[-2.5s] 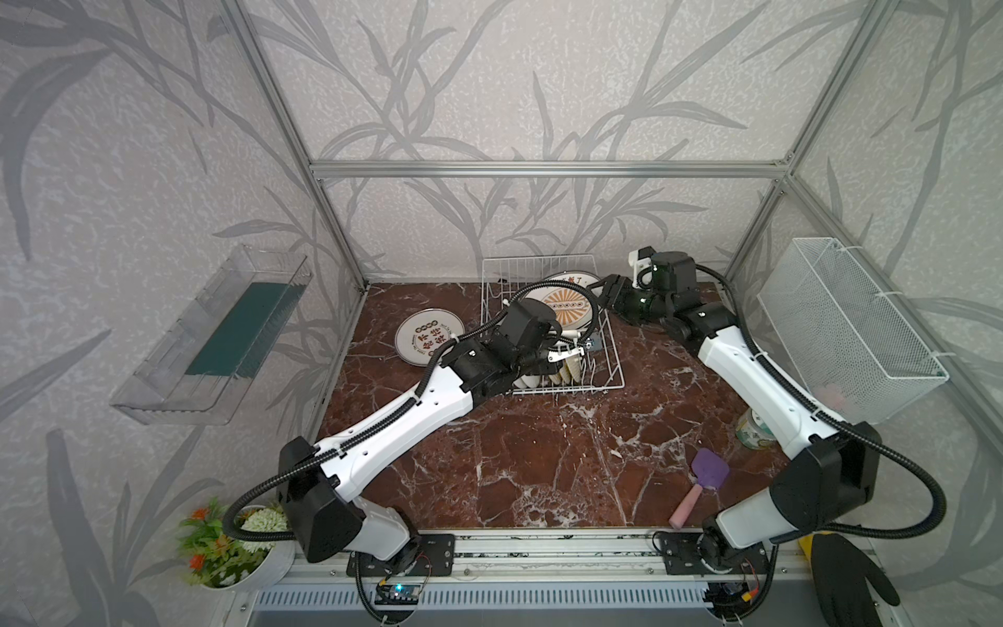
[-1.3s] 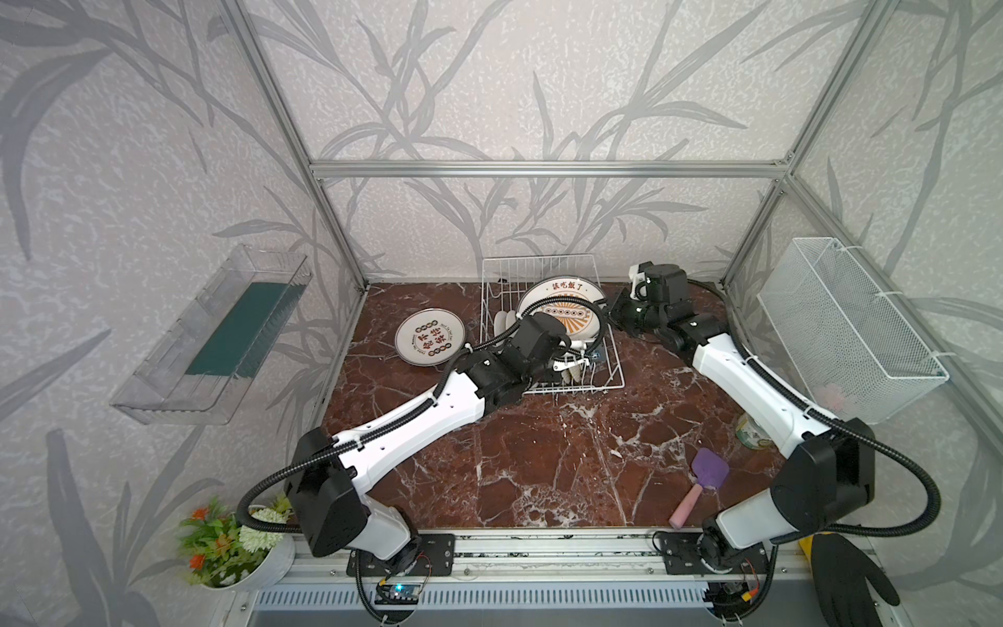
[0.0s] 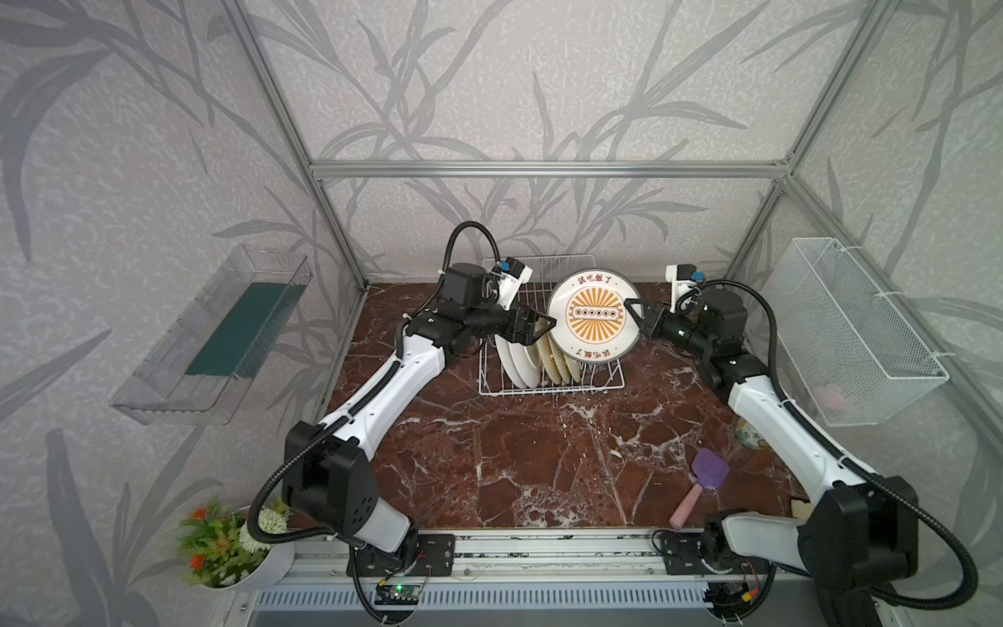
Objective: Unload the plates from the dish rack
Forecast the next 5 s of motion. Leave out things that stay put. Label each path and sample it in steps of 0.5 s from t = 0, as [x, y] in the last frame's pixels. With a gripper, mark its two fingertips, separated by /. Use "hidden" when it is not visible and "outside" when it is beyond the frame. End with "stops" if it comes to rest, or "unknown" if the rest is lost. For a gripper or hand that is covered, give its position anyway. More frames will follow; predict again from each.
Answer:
white plate with orange sunburst: [596, 315] [590, 315] [585, 316] [577, 313] [561, 305] [545, 296] [495, 303] [440, 316] [423, 323] [424, 327] [425, 331]
left gripper: [556, 320]/[552, 329] [561, 315]/[557, 321] [558, 310]/[556, 314] [550, 306]/[548, 311] [534, 300]/[532, 306] [519, 294]/[516, 300] [471, 307]/[471, 313] [420, 327]/[423, 334] [406, 335]/[409, 341] stops
right gripper: [624, 301]/[627, 307] [618, 298]/[620, 304] [612, 298]/[615, 304] [612, 301]/[616, 310] [617, 310]/[624, 326] [623, 319]/[632, 342] [615, 345]/[628, 370] [605, 367]/[621, 393] stops

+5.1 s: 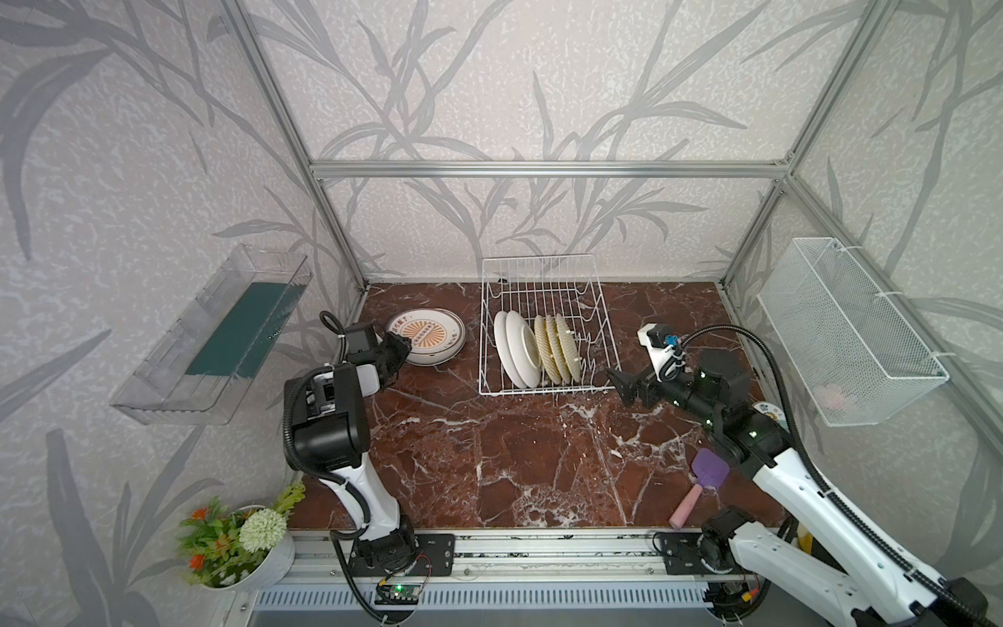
left gripper: [407, 339]/[409, 345] [413, 334]/[415, 341] [415, 328]/[417, 338] [410, 325]/[414, 336] [410, 318]/[418, 332] [447, 307]/[452, 320] [489, 322]/[488, 332] [497, 334]/[497, 343] [501, 334]/[504, 343] stops

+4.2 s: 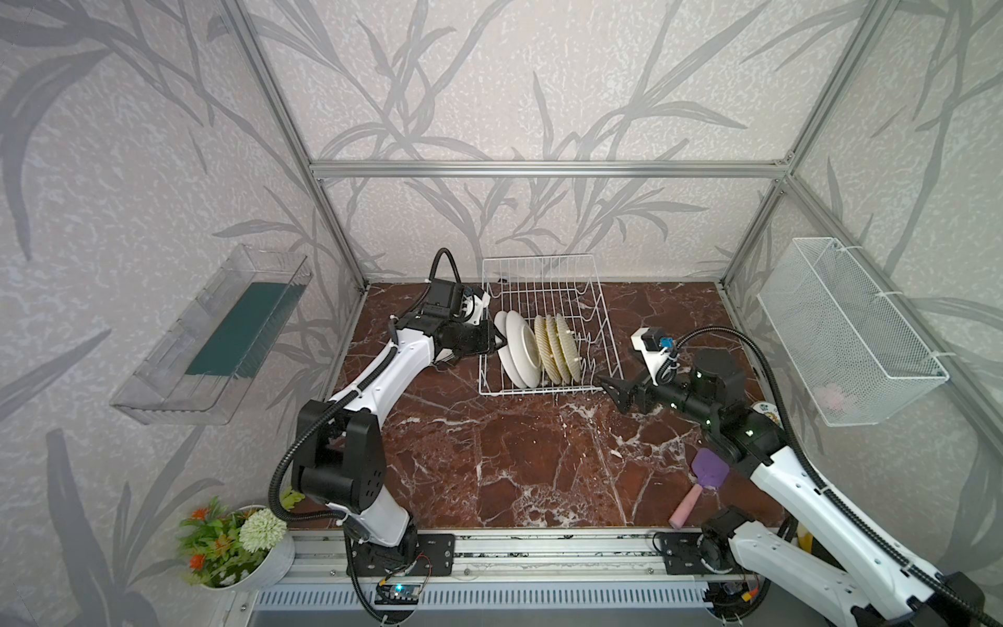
white plate with orange sunburst: [509, 350] [510, 350] [512, 348] [512, 345] [512, 343] [512, 340] [511, 335] [510, 329] [504, 317] [496, 302] [504, 292]
left gripper: [503, 334]/[506, 343] [504, 332]/[507, 341] [505, 331]/[508, 340] [511, 329]/[511, 339] [511, 329]/[512, 337] [511, 328]/[513, 335] [512, 324]/[514, 330] [510, 319]/[512, 325] [506, 309]/[507, 315] [499, 298]/[500, 305] [505, 295]/[507, 301]
right gripper: [599, 375]/[616, 401] [599, 375]/[616, 401] [599, 375]/[616, 401] [599, 375]/[616, 401] [599, 375]/[616, 401] [599, 375]/[616, 401] [599, 376]/[616, 401] [599, 376]/[617, 403] [599, 376]/[617, 403] [599, 373]/[617, 400] [602, 354]/[618, 379]

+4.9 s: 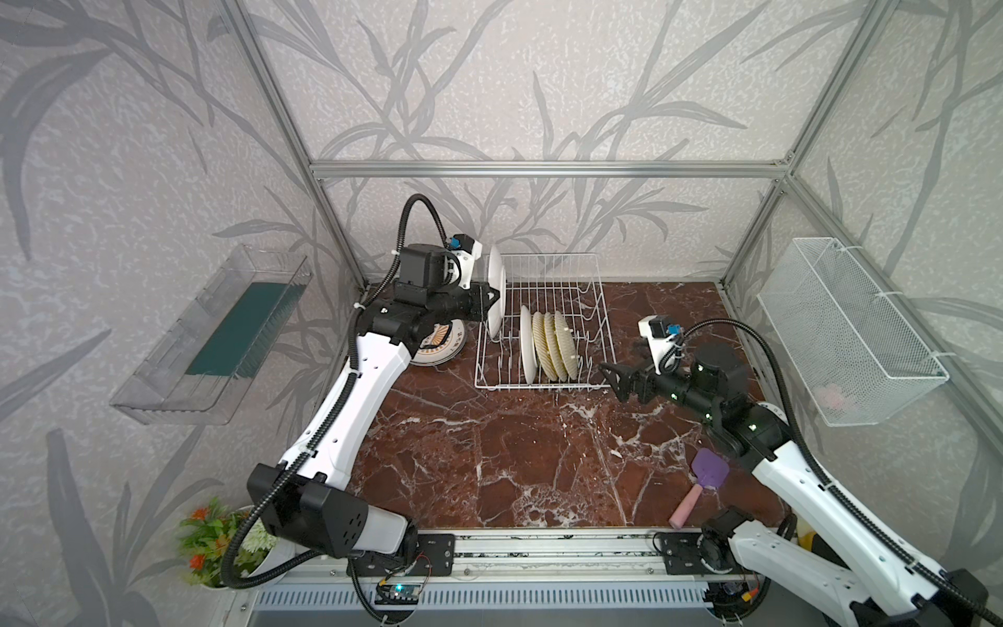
white plate with orange sunburst: [495, 292] [527, 292] [553, 292] [560, 304] [561, 311] [558, 312] [583, 307] [586, 322] [577, 327] [577, 325] [555, 304]
left gripper: [498, 292]/[500, 298] [522, 303]/[527, 309] [541, 307]/[546, 313] [547, 318]/[551, 324] [550, 323]/[553, 330] [547, 322]/[552, 335] [544, 333]/[547, 345] [545, 320]/[541, 329] [556, 321]/[552, 328] [549, 318]/[547, 323] [528, 303]/[525, 308]
right gripper: [599, 365]/[616, 392] [613, 322]/[626, 345] [626, 284]/[626, 303] [603, 287]/[605, 305] [590, 294]/[596, 310] [593, 304]/[597, 310] [615, 299]/[618, 305] [616, 307]/[619, 311] [607, 306]/[609, 312] [607, 301]/[608, 308] [610, 315]/[619, 334]

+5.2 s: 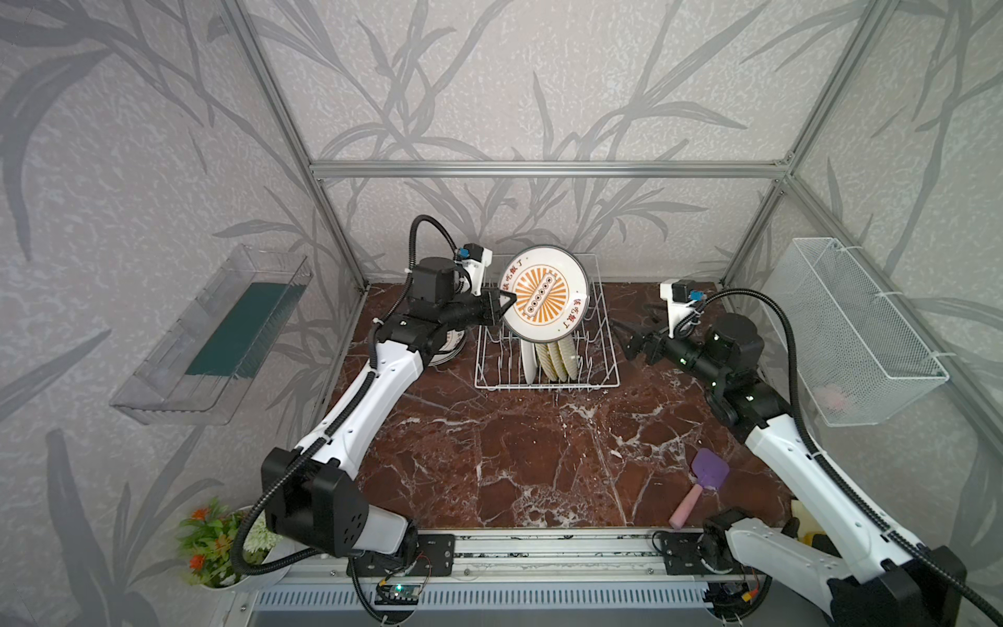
white plate with orange sunburst: [544, 293] [453, 282] [443, 295] [433, 308] [423, 321] [422, 327] [423, 330] stops
left gripper: [517, 295]/[514, 301] [431, 295]/[434, 301] [423, 308]/[426, 314] [415, 321]/[418, 327] [407, 334]/[411, 340] [406, 337]/[409, 344] [408, 334]/[410, 342] [411, 327]/[412, 338] [412, 325]/[415, 336] [412, 323]/[419, 334] [436, 319]/[443, 331]
right gripper: [611, 321]/[624, 348] [594, 351]/[610, 378] [589, 353]/[606, 379] [585, 354]/[603, 381] stops

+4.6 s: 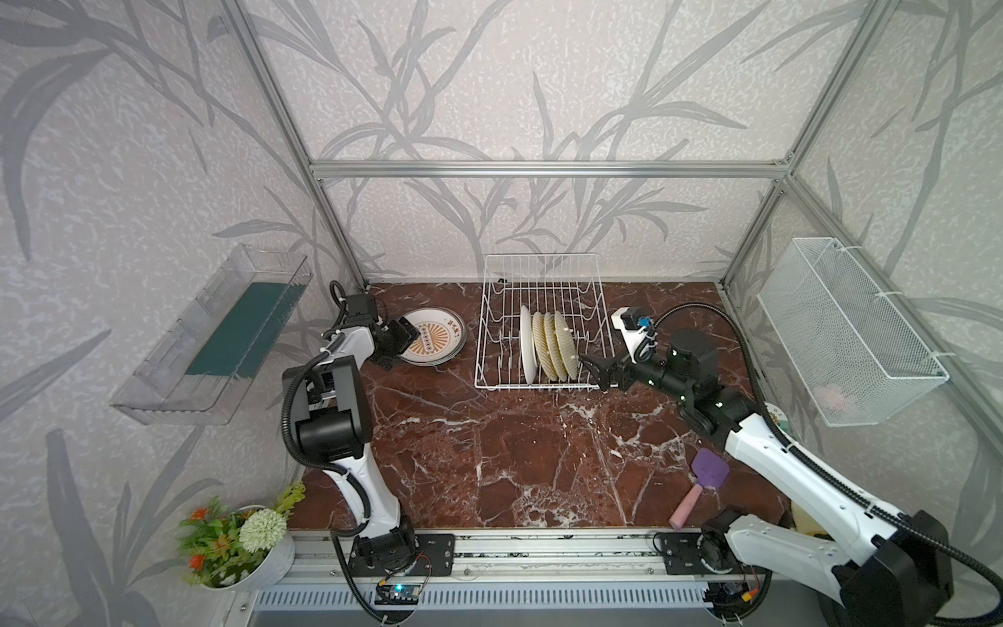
left gripper: [412, 323]/[420, 334] [442, 318]/[448, 330] [472, 313]/[476, 326] [501, 309]/[505, 321] [522, 317]/[524, 328] [525, 320]/[527, 331] [527, 323]/[529, 333] stops

